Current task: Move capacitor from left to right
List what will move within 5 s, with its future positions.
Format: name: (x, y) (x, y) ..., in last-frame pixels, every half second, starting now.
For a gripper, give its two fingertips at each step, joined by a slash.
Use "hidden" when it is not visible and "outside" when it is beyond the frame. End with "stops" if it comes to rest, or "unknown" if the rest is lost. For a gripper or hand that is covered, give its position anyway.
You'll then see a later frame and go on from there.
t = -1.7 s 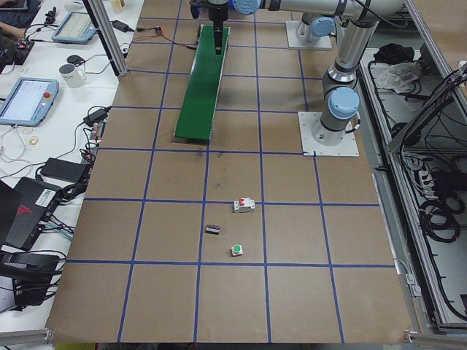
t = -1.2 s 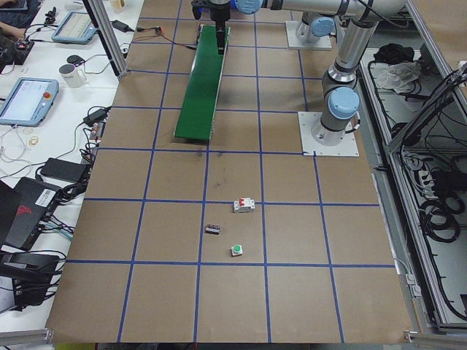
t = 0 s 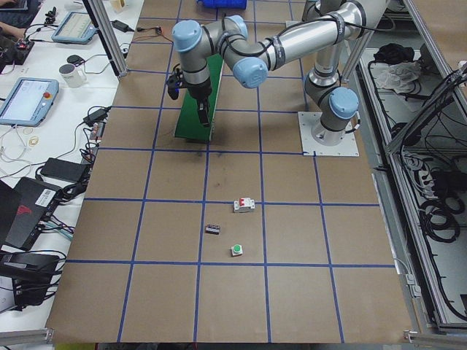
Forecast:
dark cylindrical capacitor: (212, 230) (212, 230) (212, 230) (212, 230) (212, 230) (212, 230) (212, 225) (209, 212) (204, 184) (196, 148) (192, 124)
robot's left gripper: (208, 124)/(207, 107) (204, 184)/(206, 163) (206, 222)/(209, 201) (203, 234)/(209, 213) (208, 240)/(213, 218) (209, 240)/(214, 220) (211, 234)/(213, 225) (211, 221)/(213, 213) (200, 178)/(201, 171) (193, 141)/(194, 134) (190, 121)/(191, 115)

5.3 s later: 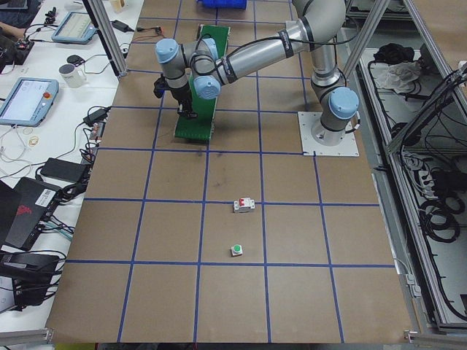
dark cylindrical capacitor: (190, 114) (188, 115) (190, 112) (195, 107) (198, 101) (199, 95) (201, 88) (202, 82) (203, 77) (204, 71) (206, 66)
robot's left gripper: (189, 119)/(191, 114) (187, 119)/(188, 113) (193, 119)/(194, 113) (196, 112)/(197, 97) (207, 85)/(209, 71) (217, 58)/(219, 44) (211, 53)/(215, 39) (211, 51)/(214, 36) (215, 50)/(218, 35) stops
robot's right gripper: outside outside outside outside outside outside (221, 20)/(221, 9) (212, 32)/(213, 23) (210, 34)/(211, 27) (206, 30)/(207, 24) (206, 33)/(207, 27)

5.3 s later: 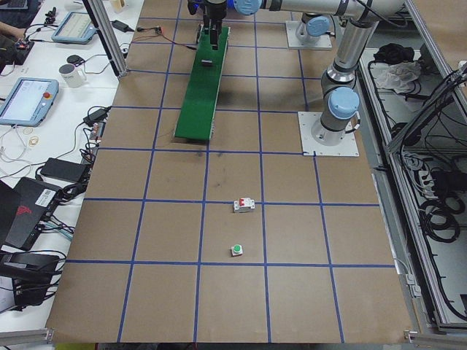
dark cylindrical capacitor: (207, 63) (208, 58) (209, 54) (209, 49) (210, 45) (211, 41) (211, 36) hidden hidden hidden hidden
robot's right gripper: (206, 35)/(207, 29) (208, 37)/(209, 31) (208, 36)/(210, 31) (209, 41)/(212, 35) (210, 43)/(213, 36) (211, 44)/(213, 38) (211, 38)/(212, 35) (207, 18)/(207, 14) outside outside outside

